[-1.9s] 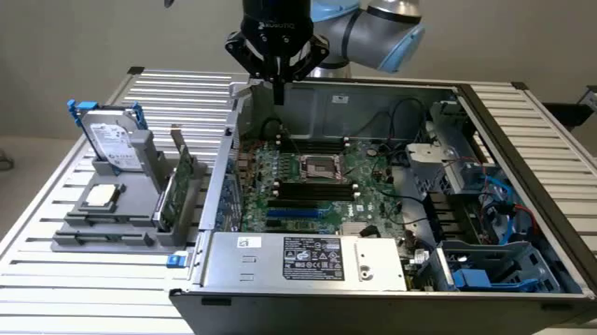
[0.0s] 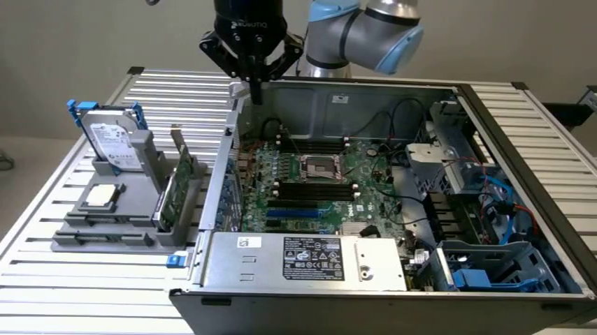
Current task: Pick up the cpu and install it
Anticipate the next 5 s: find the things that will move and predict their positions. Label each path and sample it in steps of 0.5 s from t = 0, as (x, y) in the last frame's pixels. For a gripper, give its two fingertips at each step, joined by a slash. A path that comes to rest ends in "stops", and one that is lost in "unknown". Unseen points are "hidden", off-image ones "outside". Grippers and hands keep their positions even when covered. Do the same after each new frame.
gripper: (260, 102)/(259, 102) (244, 102)/(243, 102) (228, 101)/(227, 101) (212, 101)/(211, 101) (196, 101)/(196, 101) (180, 102)/(180, 102) (165, 103)/(165, 103) (150, 105)/(150, 105) (135, 107)/(135, 107) (120, 108)/(120, 108) (106, 111)/(106, 111)

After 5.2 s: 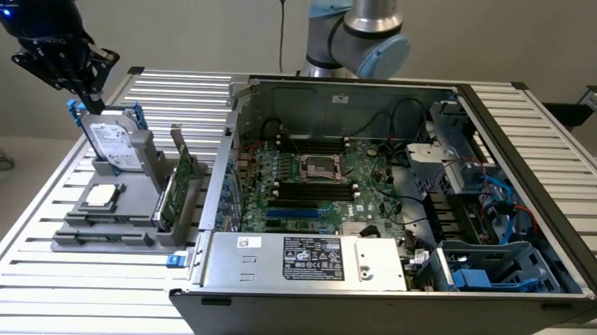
gripper: (100, 112)/(100, 112) (86, 114)/(86, 114) (81, 117)/(80, 117) (80, 119)/(80, 119) (78, 121)/(78, 121) (75, 123)/(72, 123) (78, 125)/(61, 125) (84, 128)/(55, 128) (86, 134)/(54, 134) (85, 140)/(53, 141) (86, 144)/(54, 143)

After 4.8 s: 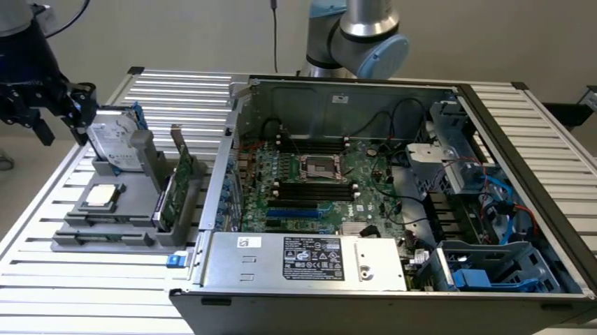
gripper: (84, 143)/(52, 143) (89, 144)/(57, 144) (89, 144)/(57, 144) (89, 144)/(57, 144) (89, 144)/(57, 144) (91, 148)/(60, 148) (94, 152)/(63, 152) (96, 156)/(66, 156) (98, 161)/(68, 161) (99, 166)/(70, 166) (100, 170)/(71, 171)

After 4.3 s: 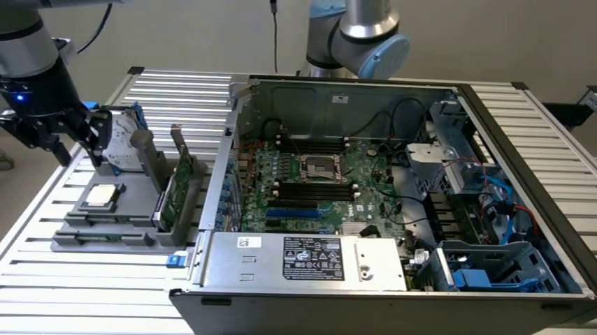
gripper: (99, 164)/(69, 164) (100, 168)/(70, 169) (101, 173)/(72, 173) (103, 177)/(74, 178) (104, 181)/(75, 182) (107, 185)/(75, 185) (109, 188)/(77, 188) (111, 190)/(79, 191) stops

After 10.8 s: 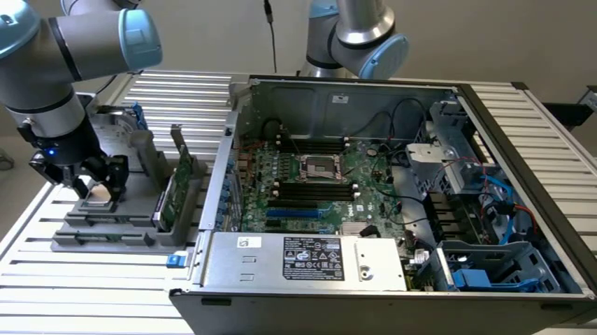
square silver CPU: (101, 195) (101, 195) (101, 195) (100, 194) (100, 194) (97, 190) (94, 186) (90, 179) (86, 172) (84, 164) (84, 159)
gripper: (116, 197)/(86, 196) (116, 197)/(86, 197) (115, 198)/(87, 197) (114, 198)/(88, 197) (113, 197)/(88, 196) (112, 194)/(86, 194) (110, 191)/(83, 190) (105, 184)/(78, 183) (102, 176)/(74, 175) (101, 167)/(72, 166) (105, 157)/(75, 156)

